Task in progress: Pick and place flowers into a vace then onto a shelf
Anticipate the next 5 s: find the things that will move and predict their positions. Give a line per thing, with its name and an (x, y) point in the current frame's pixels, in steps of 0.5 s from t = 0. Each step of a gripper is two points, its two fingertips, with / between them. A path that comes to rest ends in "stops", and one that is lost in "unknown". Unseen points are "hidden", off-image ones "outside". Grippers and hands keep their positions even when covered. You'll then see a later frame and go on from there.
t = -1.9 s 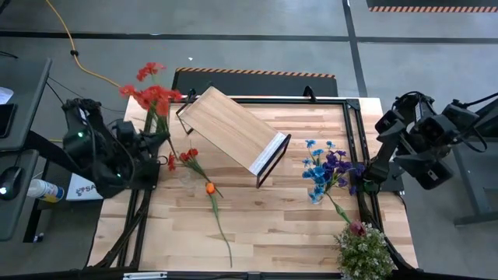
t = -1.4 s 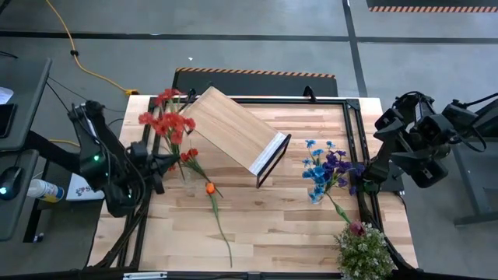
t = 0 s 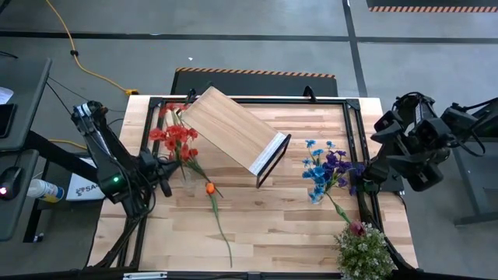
red flower bunch: (175, 139) (178, 149) (181, 158) (183, 162) stops
robot's left gripper: (182, 161)/(182, 162) (182, 166)/(184, 169) (182, 168)/(184, 171) (176, 181)/(178, 185) (171, 213)/(172, 217) (190, 253)/(192, 255) (198, 263)/(202, 263) (216, 250)/(220, 249) (221, 243)/(225, 242) (222, 238)/(227, 237) (219, 238)/(229, 236)
robot's right gripper: (383, 159)/(370, 138) (380, 158)/(368, 137) (380, 158)/(369, 137) (381, 158)/(369, 137) (385, 161)/(372, 140) (388, 163)/(374, 142) (388, 163)/(374, 141) (388, 163)/(374, 142) (395, 168)/(379, 146) (392, 172)/(376, 150) (390, 174)/(375, 152)

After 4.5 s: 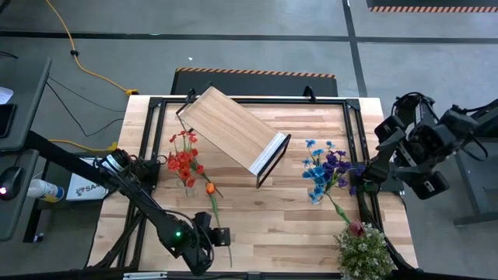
robot's left gripper: (222, 238)/(227, 237) (219, 238)/(229, 236) (218, 237)/(232, 236) (215, 240)/(231, 237) (211, 231)/(228, 227) (210, 235)/(227, 231) (210, 232)/(227, 229) (210, 232)/(227, 228) (210, 232)/(223, 228) (212, 231)/(219, 229) (216, 231)/(217, 231)

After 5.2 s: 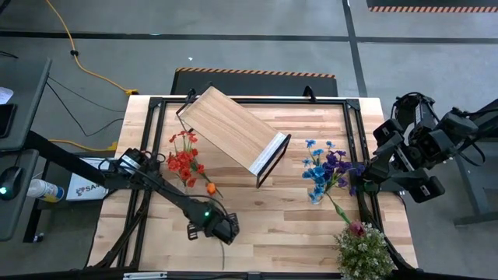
orange tulip: (216, 220) (216, 216) (220, 213) (231, 212) (241, 211) (230, 196) (205, 184) (173, 162) (146, 143) (127, 111) (117, 87)
robot's left gripper: (215, 232)/(216, 231) (211, 229)/(212, 229) (220, 227)/(221, 227) (226, 234)/(227, 234) (239, 234)/(240, 234) (233, 217)/(234, 218) (212, 204)/(213, 205) (190, 187)/(191, 188) (169, 169)/(170, 170) (157, 142)/(158, 143) (146, 116)/(146, 117)

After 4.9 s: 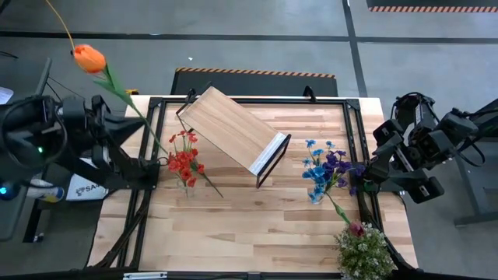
orange tulip: (117, 90) (116, 75) (114, 59) (118, 57) (130, 75) (142, 93) (144, 95) (138, 87) (119, 88) (121, 106) (125, 117)
robot's left gripper: (148, 121)/(148, 122) (138, 96)/(138, 97) (132, 77)/(132, 78) (143, 94)/(143, 95) (154, 119)/(154, 120) (157, 131)/(157, 131) (155, 127)/(155, 128) (149, 112)/(149, 112) (124, 107)/(124, 107) (137, 130)/(137, 131) (142, 141)/(142, 142)
robot's right gripper: (387, 178)/(372, 155) (381, 174)/(368, 151) (381, 174)/(368, 151) (378, 171)/(366, 148) (378, 169)/(366, 146) (378, 170)/(366, 147) (377, 168)/(366, 146) (378, 162)/(367, 141) (385, 175)/(374, 150) (382, 182)/(375, 155) (382, 182)/(374, 155)

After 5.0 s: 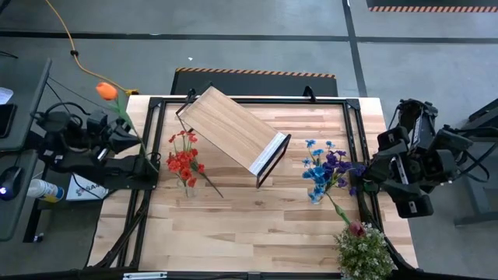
orange tulip: (125, 117) (138, 128) (146, 136) (157, 143) (168, 148) (172, 155) (169, 166) (168, 172) stops
robot's left gripper: (142, 141)/(142, 142) (155, 150)/(154, 151) (163, 158)/(162, 159) (166, 159)/(166, 160) (175, 165)/(175, 166) (176, 167)/(176, 168) (177, 166)/(174, 172) (170, 172)/(165, 179) (157, 169)/(155, 175) (147, 169)/(145, 173) (146, 167)/(145, 170)
robot's right gripper: (382, 182)/(374, 155) (382, 182)/(374, 155) (381, 182)/(373, 155) (378, 185)/(371, 158) (378, 185)/(371, 158) (378, 185)/(371, 158) (375, 192)/(368, 165) (375, 191)/(369, 164) (375, 191)/(369, 164) (377, 188)/(370, 161) (393, 181)/(385, 153)

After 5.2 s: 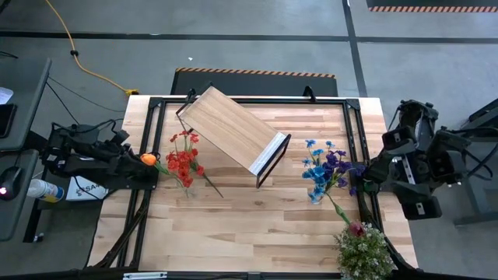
robot's left gripper: (147, 165)/(146, 168) (148, 163)/(147, 165) (147, 164)/(146, 167) (143, 166)/(144, 169) (146, 150)/(149, 154) (149, 138)/(153, 144) (137, 119)/(141, 126) (122, 95)/(124, 102) (130, 88)/(129, 93) (145, 118)/(143, 122) (153, 143)/(151, 147)
robot's right gripper: (394, 181)/(385, 153) (334, 170)/(334, 144) (311, 192)/(314, 163) (305, 200)/(308, 169) (296, 194)/(298, 163) (296, 193)/(296, 162) (298, 191)/(299, 159) (297, 188)/(298, 156) (298, 191)/(298, 159) (291, 179)/(292, 148) (289, 176)/(290, 145)

